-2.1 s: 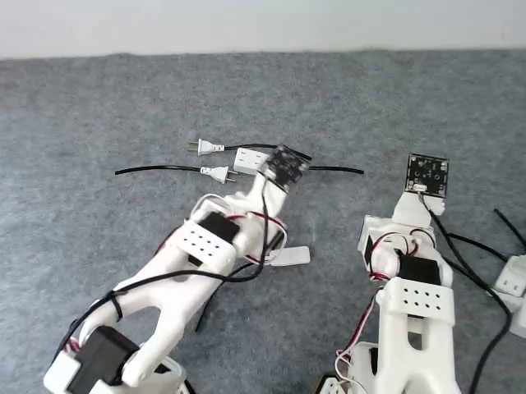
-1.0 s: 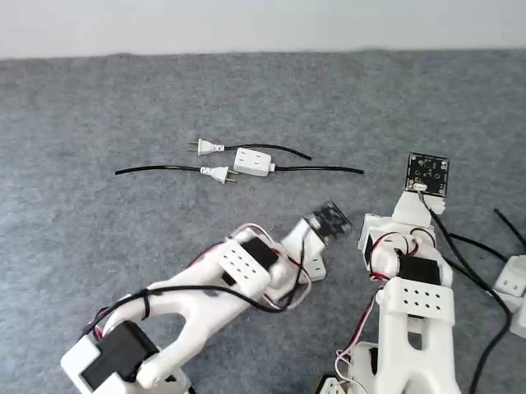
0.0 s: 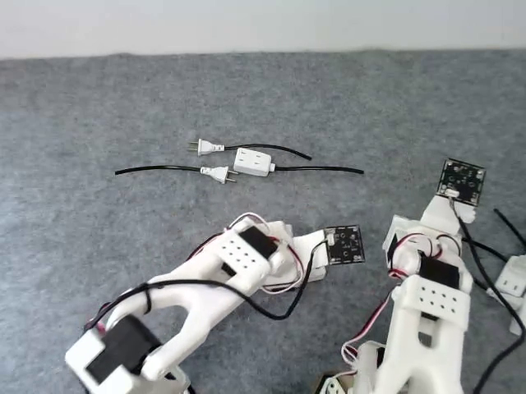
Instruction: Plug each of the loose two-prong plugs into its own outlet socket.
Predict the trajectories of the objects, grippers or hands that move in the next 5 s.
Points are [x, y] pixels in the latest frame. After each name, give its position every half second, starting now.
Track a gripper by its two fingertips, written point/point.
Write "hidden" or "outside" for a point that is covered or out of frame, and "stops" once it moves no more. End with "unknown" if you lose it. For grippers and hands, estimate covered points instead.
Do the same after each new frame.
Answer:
white outlet socket with cord: [303, 269] [301, 265] [304, 255] [285, 237] [273, 228] [275, 227] [264, 223] stops
left gripper: [287, 254]/[288, 282] [296, 251]/[301, 276] [295, 243]/[310, 259] [274, 231]/[298, 236] [262, 225]/[290, 226] [263, 224]/[296, 225] [243, 219]/[276, 220] [223, 236]/[258, 238] [148, 233]/[183, 223] [113, 237]/[146, 223] [87, 242]/[115, 226]
right gripper: [408, 249]/[421, 253] [408, 239]/[421, 243] [406, 237]/[419, 241] [405, 236]/[418, 240] [403, 235]/[416, 239] [400, 235]/[413, 238] [397, 232]/[411, 235] [388, 231]/[403, 233] [368, 226]/[387, 227] [314, 213]/[331, 206] [255, 198]/[270, 184]

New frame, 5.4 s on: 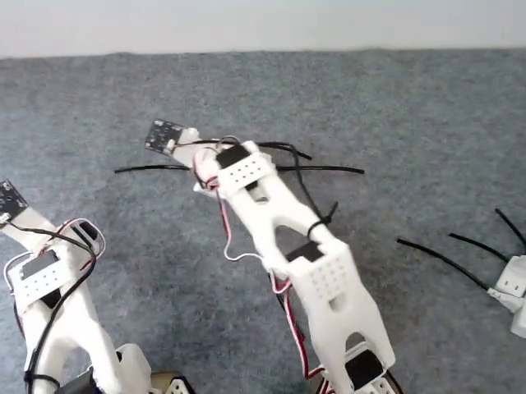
white two-prong plug with cord: [217, 173] [216, 174] [216, 174] [217, 188] [218, 202] stops
right gripper: [212, 187]/[224, 167] [211, 186]/[223, 167] [211, 185]/[222, 166] [213, 196]/[223, 179] [215, 208]/[224, 194] [213, 210]/[223, 194] [213, 210]/[224, 192] [216, 208]/[231, 189] [216, 209]/[230, 191] [217, 210]/[229, 194] [219, 209]/[227, 197]

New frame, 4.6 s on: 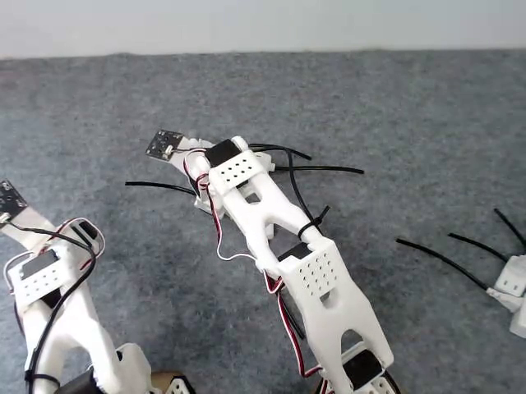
white two-prong plug with cord: [218, 202] [218, 202] [230, 184] [243, 166] [255, 157] [265, 161] [255, 210] [243, 232] [239, 234] [237, 231] [251, 220]
left gripper: [67, 246]/[93, 228] [67, 246]/[93, 228] [76, 246]/[103, 229] [84, 246]/[112, 229] [94, 247]/[125, 233] [109, 249]/[141, 240] [138, 256]/[171, 257] [155, 253]/[185, 263] [167, 249]/[195, 263] [175, 241]/[204, 256] [165, 225]/[198, 233]
right gripper: [218, 210]/[229, 195] [219, 209]/[227, 197] [231, 191]/[240, 180] [242, 173]/[252, 163] [253, 164]/[264, 154] [262, 168]/[274, 159] [251, 217]/[264, 208] [239, 239]/[252, 229] [234, 240]/[248, 231] [233, 237]/[247, 227] [245, 224]/[260, 217]

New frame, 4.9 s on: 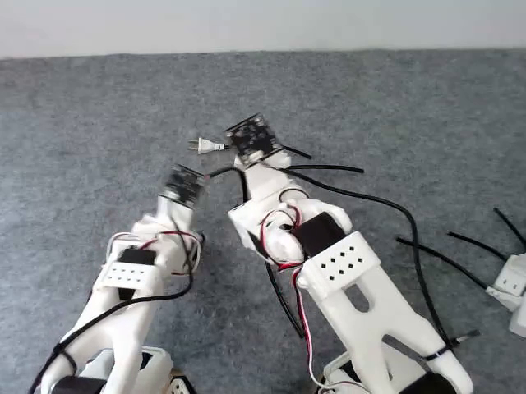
white outlet socket with cord: [261, 222] [261, 222] [261, 222] [261, 222] [259, 227] [258, 228] [263, 226] [294, 217] [325, 208] [464, 239] [473, 236]
white two-prong plug with cord: [248, 223] [263, 205] [264, 205] [265, 206] [260, 209] [256, 206] [260, 200] [293, 190] [326, 181] [485, 209] [493, 216]
left gripper: [170, 228]/[202, 239] [145, 212]/[179, 211] [137, 209]/[172, 207] [136, 209]/[171, 206] [136, 209]/[171, 206] [136, 209]/[171, 206] [136, 209]/[171, 207] [136, 209]/[171, 207] [136, 209]/[171, 207] [142, 216]/[173, 213] [191, 219]/[222, 207]
right gripper: [242, 228]/[257, 220] [256, 209]/[271, 203] [258, 208]/[273, 203] [258, 208]/[273, 203] [253, 211]/[268, 206] [250, 211]/[264, 205] [254, 209]/[268, 201] [287, 198]/[301, 192] [320, 187]/[334, 184] [475, 209]/[490, 215] [480, 211]/[501, 221]

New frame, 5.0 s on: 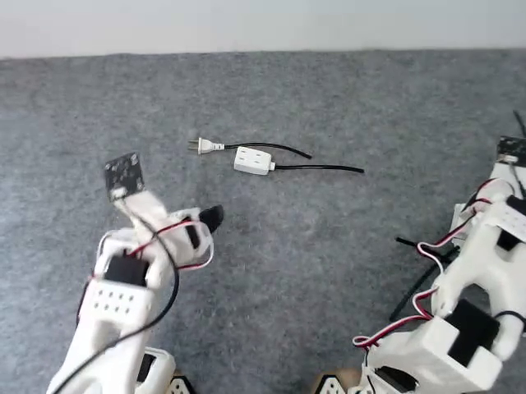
white outlet socket with cord: [254, 162] [254, 162] [254, 162] [254, 162] [256, 162] [258, 161] [255, 163] [250, 166] [246, 168] stops
left gripper: [191, 219]/[222, 207] [199, 196]/[225, 180] [162, 188]/[185, 171] [104, 216]/[125, 197] [83, 234]/[104, 214] [84, 234]/[106, 214] stops
right gripper: [480, 211]/[501, 221] [442, 208]/[465, 211] [374, 196]/[394, 187] [325, 180]/[341, 165] [320, 170]/[331, 158] [327, 170]/[333, 161] [307, 189]/[313, 181] [270, 216]/[277, 210] [240, 237]/[248, 232] [241, 230]/[249, 225] [239, 202]/[249, 198]

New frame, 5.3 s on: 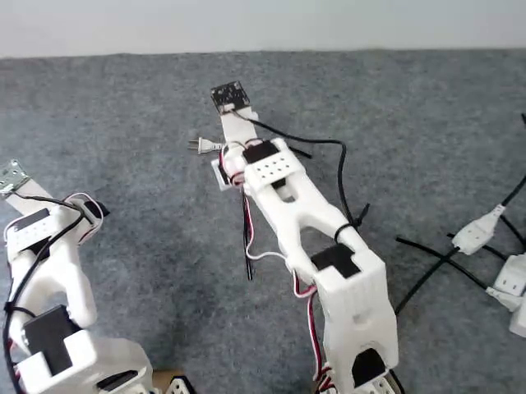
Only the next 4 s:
white outlet socket with cord: [243, 170] [243, 169] [245, 185] [247, 209] [253, 211] [259, 221] [263, 242] [270, 245] [270, 245]
right gripper: [238, 185]/[248, 182] [237, 174]/[249, 171] [235, 186]/[252, 182] [233, 207]/[258, 201] [239, 206]/[264, 201] [246, 214]/[271, 210] [251, 235]/[275, 230] [252, 241]/[281, 232] [288, 203]/[310, 186]

